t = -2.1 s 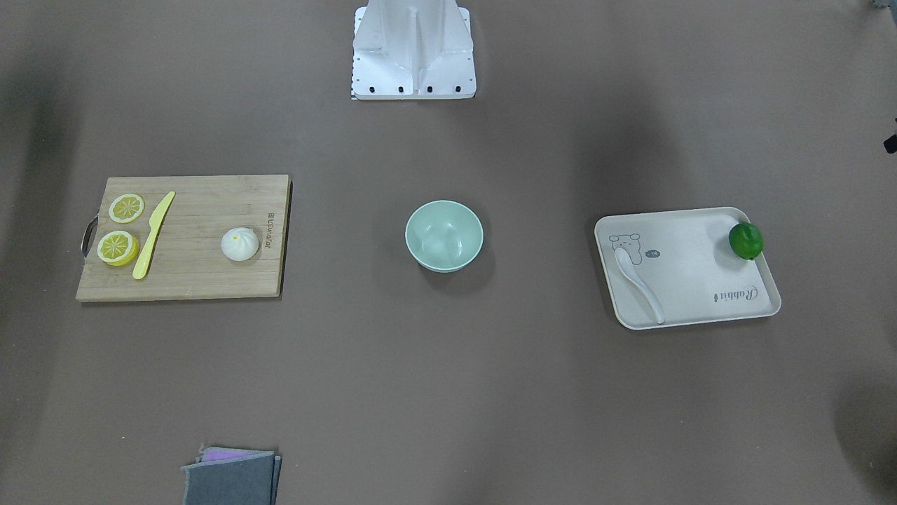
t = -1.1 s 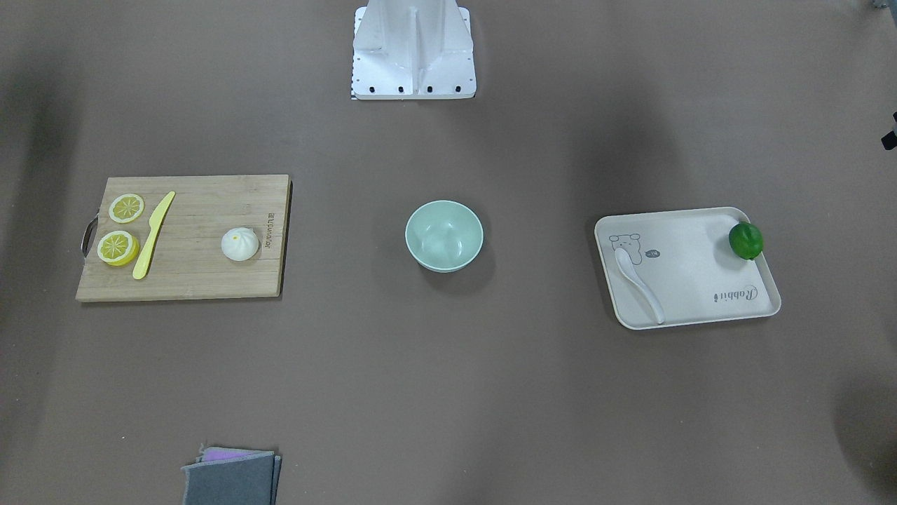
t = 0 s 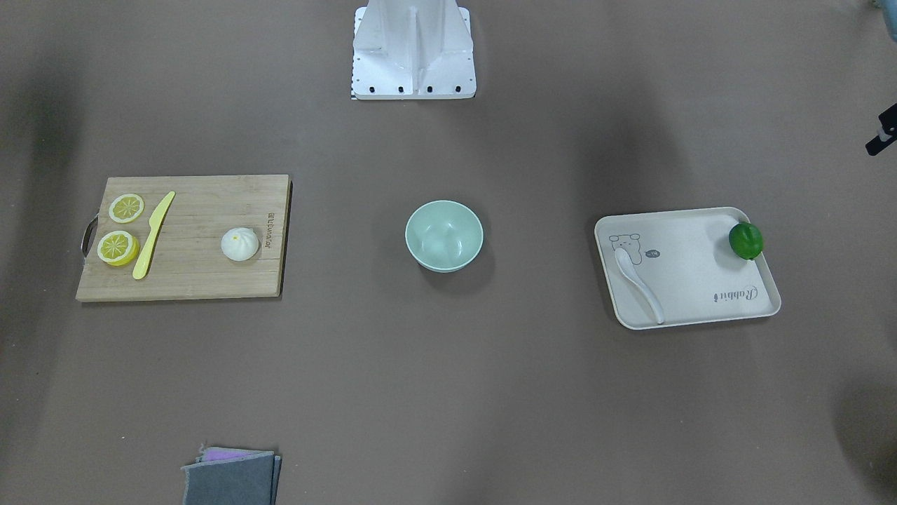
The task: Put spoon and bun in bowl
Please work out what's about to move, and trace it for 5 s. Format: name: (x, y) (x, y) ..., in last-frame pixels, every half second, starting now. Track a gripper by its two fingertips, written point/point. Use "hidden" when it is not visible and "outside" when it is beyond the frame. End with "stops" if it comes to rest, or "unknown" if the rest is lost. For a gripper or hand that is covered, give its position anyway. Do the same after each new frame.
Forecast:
white bun: (240, 244) (240, 244) (240, 244) (240, 244) (240, 244) (264, 239) (293, 234) (326, 232) (368, 239) (409, 246) (439, 251)
robot's left gripper: outside/(871, 151) (870, 184)/(821, 172) (768, 220)/(721, 210) (708, 243)/(660, 240) (695, 253)/(648, 251) (691, 256)/(643, 254) (688, 260)/(641, 259) (698, 273)/(651, 275) (699, 277)/(651, 281) (698, 277)/(652, 282) (691, 280)/(648, 284)
robot's right gripper: outside outside (111, 198)/(56, 206) (210, 222)/(158, 227) (248, 238)/(200, 243) (256, 244)/(219, 249) (257, 238)/(247, 240) (363, 223)/(353, 224) (441, 228)/(434, 228) (465, 232)/(440, 232) (451, 217)/(400, 219)

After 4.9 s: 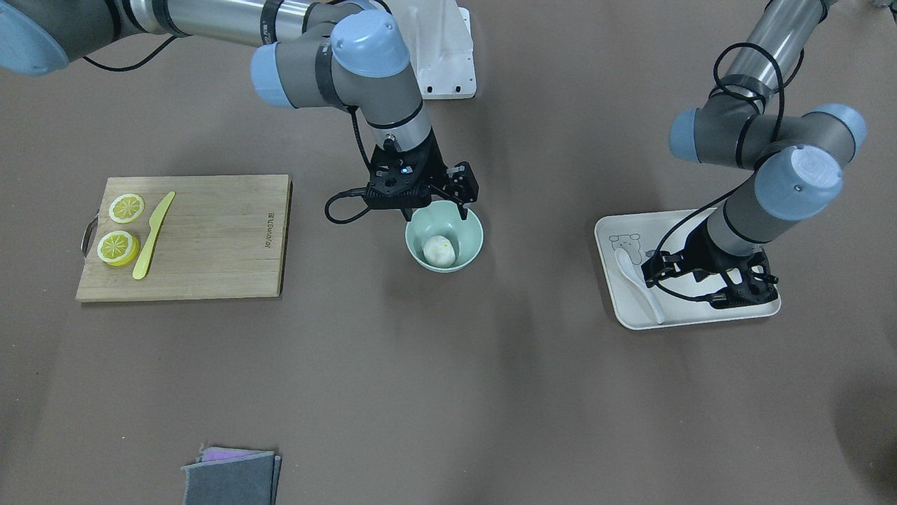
white spoon: (638, 282) (638, 282) (638, 282) (638, 282) hidden hidden (476, 252) (473, 252) (467, 252) stops
robot's left gripper: (695, 278)/(649, 283) (677, 285)/(642, 290) (662, 288)/(636, 292) (656, 289)/(639, 291) (642, 290)/(639, 291) (613, 289)/(610, 289) (509, 260)/(506, 260) (469, 254)/(466, 255) (473, 253)/(459, 254) (553, 240)/(502, 240) (731, 202)/(671, 195)
robot's right gripper: (464, 219)/(414, 221) (424, 220)/(373, 222) (407, 226)/(357, 228) (404, 228)/(353, 229) (402, 230)/(351, 231) (388, 232)/(337, 233) (282, 237)/(229, 240) (243, 232)/(190, 236) (231, 225)/(178, 229) (184, 221)/(129, 226) (28, 206)/outside

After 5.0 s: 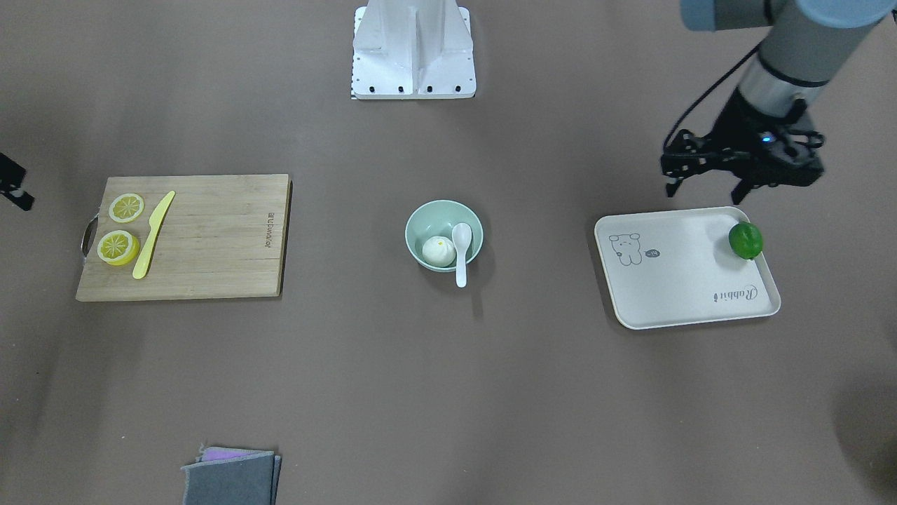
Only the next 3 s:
robot's left gripper: (731, 202)/(671, 195) outside/(850, 166) outside/(869, 152) outside/(872, 150) outside/(871, 154) outside/(875, 153) outside/(883, 151)
robot's right gripper: (28, 206)/outside outside outside stops

